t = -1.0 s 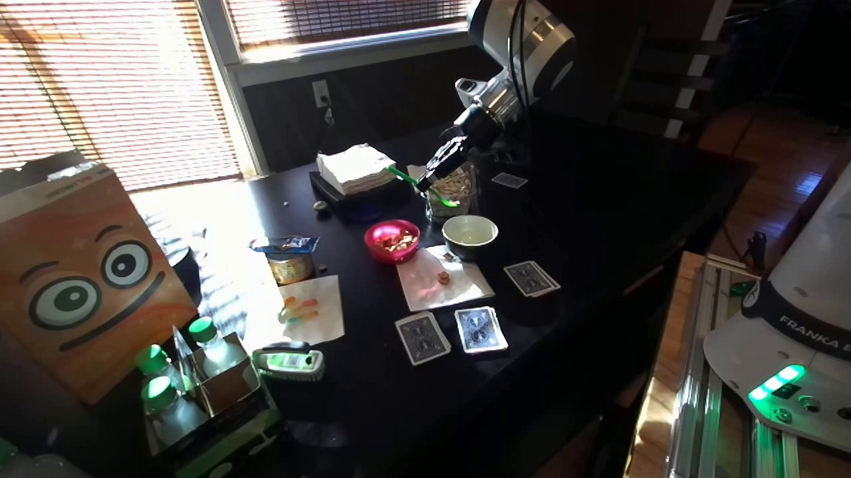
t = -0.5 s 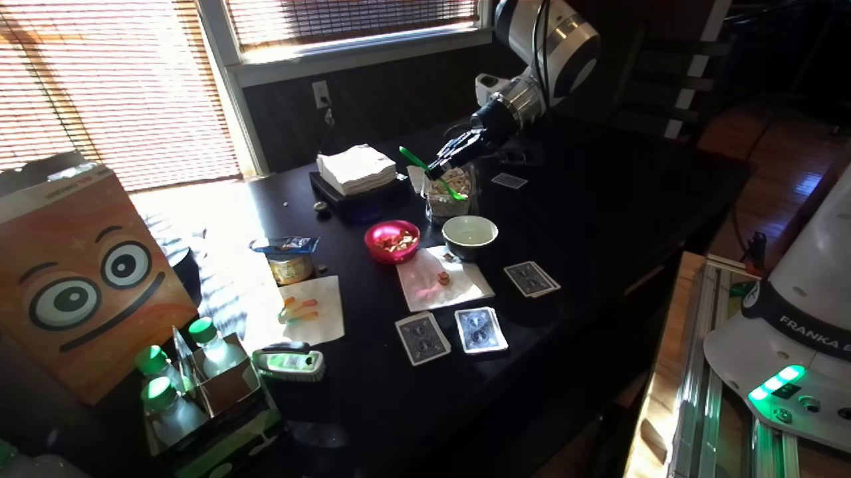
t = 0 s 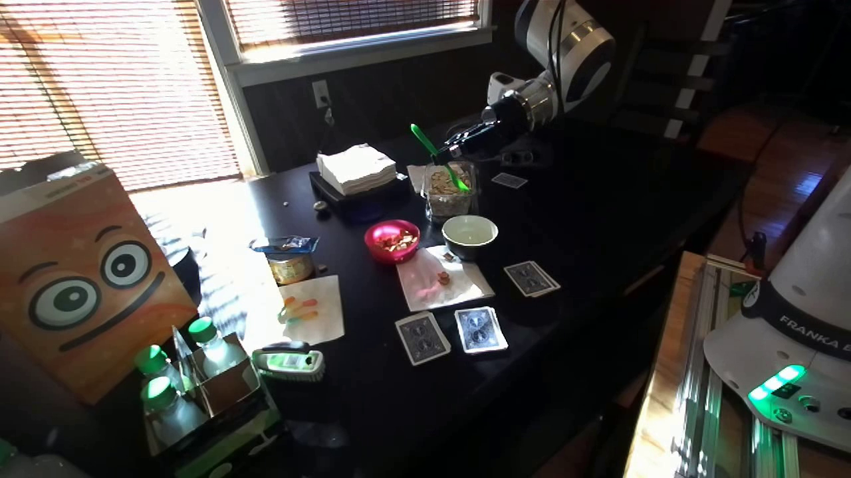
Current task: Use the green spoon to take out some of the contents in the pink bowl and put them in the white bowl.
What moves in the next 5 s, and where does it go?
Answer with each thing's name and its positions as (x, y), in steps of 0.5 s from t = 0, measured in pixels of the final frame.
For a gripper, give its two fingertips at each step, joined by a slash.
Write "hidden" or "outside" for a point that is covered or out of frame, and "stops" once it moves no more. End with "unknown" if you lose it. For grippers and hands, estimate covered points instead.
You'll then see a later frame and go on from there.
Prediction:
green spoon: (439, 157) (441, 152) (444, 147) (440, 148) (424, 160) (408, 174) (407, 182) (410, 191) (413, 200) (414, 208) (414, 216)
gripper: (436, 164)/(440, 164) (437, 156)/(441, 156) (439, 148)/(444, 148) (440, 147)/(445, 147) (423, 162)/(427, 163) (402, 174)/(404, 176) (401, 184)/(402, 186) (406, 191)/(406, 194) (410, 202)/(409, 205) (411, 208)/(410, 211) (412, 217)/(411, 220)

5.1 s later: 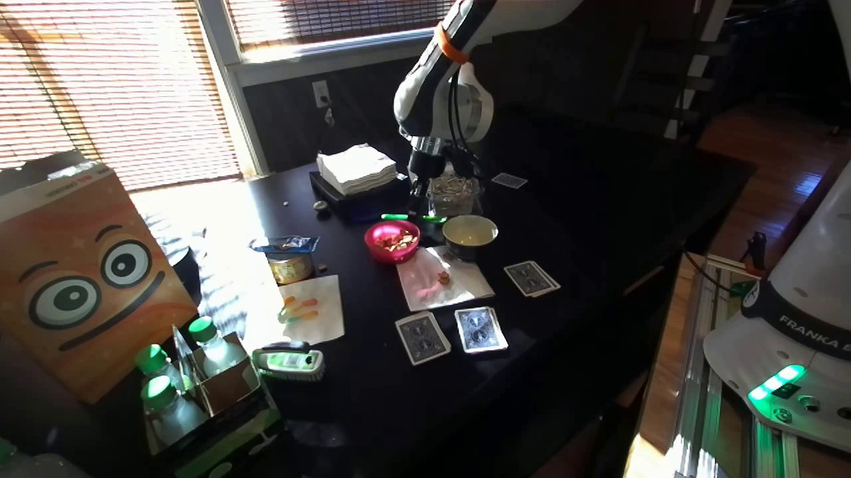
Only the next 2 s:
gripper: (412, 219)/(411, 222) (413, 217)/(409, 226) (404, 195)/(395, 212) (401, 171)/(387, 188) (422, 171)/(406, 185)

